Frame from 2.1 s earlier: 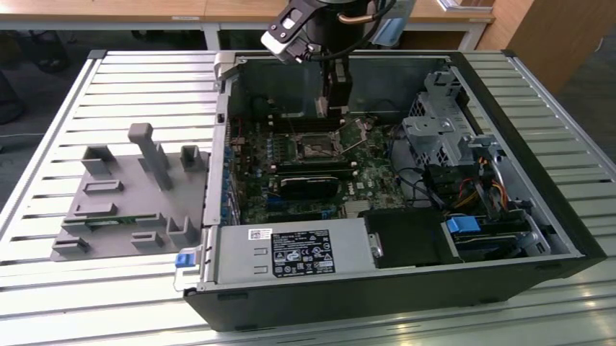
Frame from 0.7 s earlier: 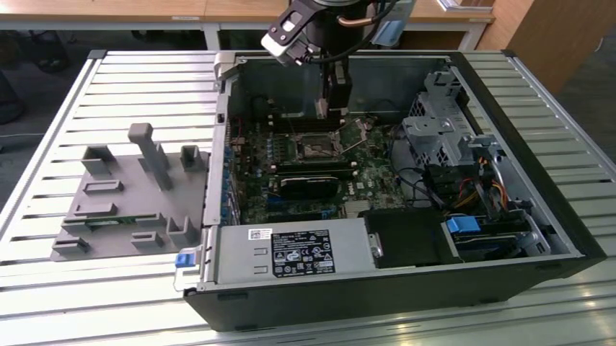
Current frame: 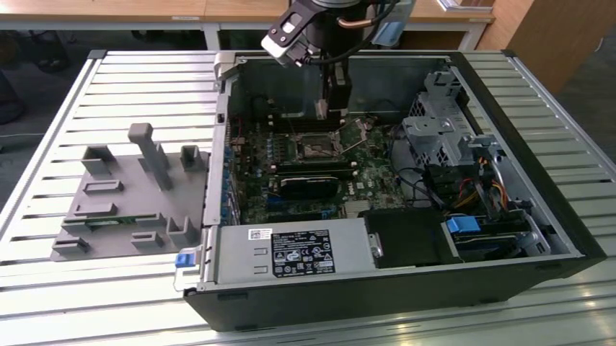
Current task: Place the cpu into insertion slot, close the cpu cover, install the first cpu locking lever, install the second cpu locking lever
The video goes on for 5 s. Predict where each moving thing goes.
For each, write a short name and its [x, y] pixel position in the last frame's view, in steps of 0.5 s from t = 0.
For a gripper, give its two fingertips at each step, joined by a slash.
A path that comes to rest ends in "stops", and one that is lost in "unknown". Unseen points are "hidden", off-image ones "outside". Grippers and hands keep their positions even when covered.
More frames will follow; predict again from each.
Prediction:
silver CPU chip: [331, 111] [331, 111] [331, 112] [331, 112] [331, 113] [331, 114] [331, 115] [330, 118] [328, 121] stops
gripper: [332, 128]/[329, 109] [332, 128]/[328, 110] [332, 129]/[328, 111] [332, 130]/[328, 111] [332, 130]/[328, 112] [331, 131]/[329, 113] [330, 133]/[330, 114] [329, 135]/[329, 117] [330, 138]/[327, 119] stops

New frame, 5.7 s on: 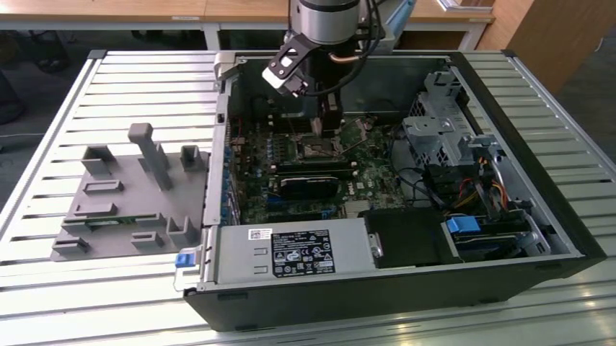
silver CPU chip: [324, 127] [324, 128] [324, 129] [324, 130] [324, 132] [324, 133] [323, 134] [321, 135] [321, 136] stops
gripper: [327, 144]/[323, 126] [326, 145]/[323, 127] [326, 145]/[323, 128] [326, 146]/[323, 129] [326, 147]/[323, 130] [326, 148]/[323, 130] [325, 149]/[322, 132] [323, 150]/[320, 133] [321, 152]/[319, 135] stops

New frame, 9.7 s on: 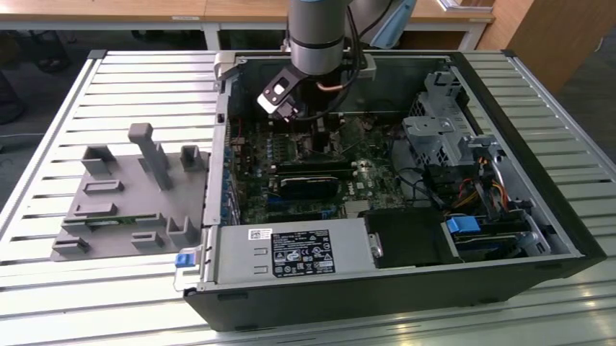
gripper: [317, 158]/[315, 140] [317, 154]/[316, 144] [317, 150]/[317, 147] [317, 148]/[317, 148] [317, 148]/[317, 148] [317, 147]/[317, 147] [317, 145]/[317, 145] [318, 143]/[318, 143] [318, 140]/[318, 140] [319, 133]/[319, 133] [320, 129]/[320, 128]

